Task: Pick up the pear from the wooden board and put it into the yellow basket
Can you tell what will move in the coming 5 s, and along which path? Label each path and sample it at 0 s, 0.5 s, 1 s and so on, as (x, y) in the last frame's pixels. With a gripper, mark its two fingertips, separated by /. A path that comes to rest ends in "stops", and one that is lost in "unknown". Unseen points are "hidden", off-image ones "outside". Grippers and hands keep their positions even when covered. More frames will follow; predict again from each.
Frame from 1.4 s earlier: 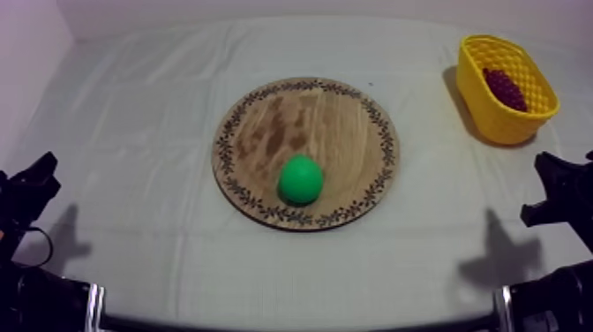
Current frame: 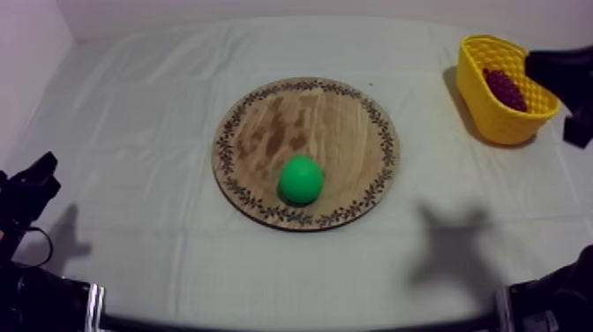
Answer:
green pear: (300, 180) (300, 180) (300, 180) (300, 180) (300, 180) (300, 180) (300, 180) (303, 181) (306, 183) (344, 135) (406, 53)
robot's right gripper: (532, 69)/(533, 69) (449, 45)/(450, 44) (346, 84)/(347, 83) (309, 100)/(310, 99) (312, 130)/(314, 130) (279, 152)/(351, 122) (279, 169)/(346, 138) (276, 190)/(336, 159) (286, 183)/(334, 160) (292, 171)/(331, 150) (347, 53)/(389, 40)

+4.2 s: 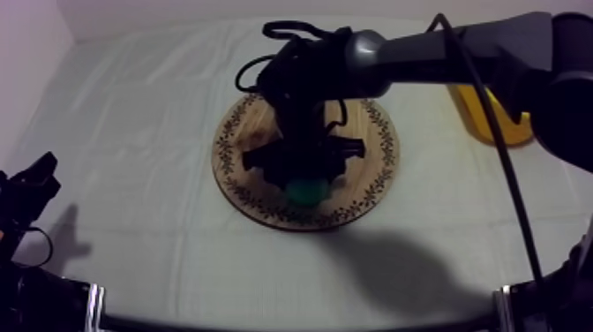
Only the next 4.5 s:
green pear: (307, 184) (369, 102) (431, 21) (503, 21) (510, 70) (505, 106) (507, 113) stops
robot's right gripper: (291, 183)/(330, 163) (301, 133)/(342, 114) (393, 18)/(433, 9) (483, 11)/(518, 9) (503, 56)/(536, 54) (507, 55)/(550, 56) (527, 48)/(569, 50) (536, 112)/(578, 109) (538, 152)/(560, 148) (547, 161)/(548, 161)

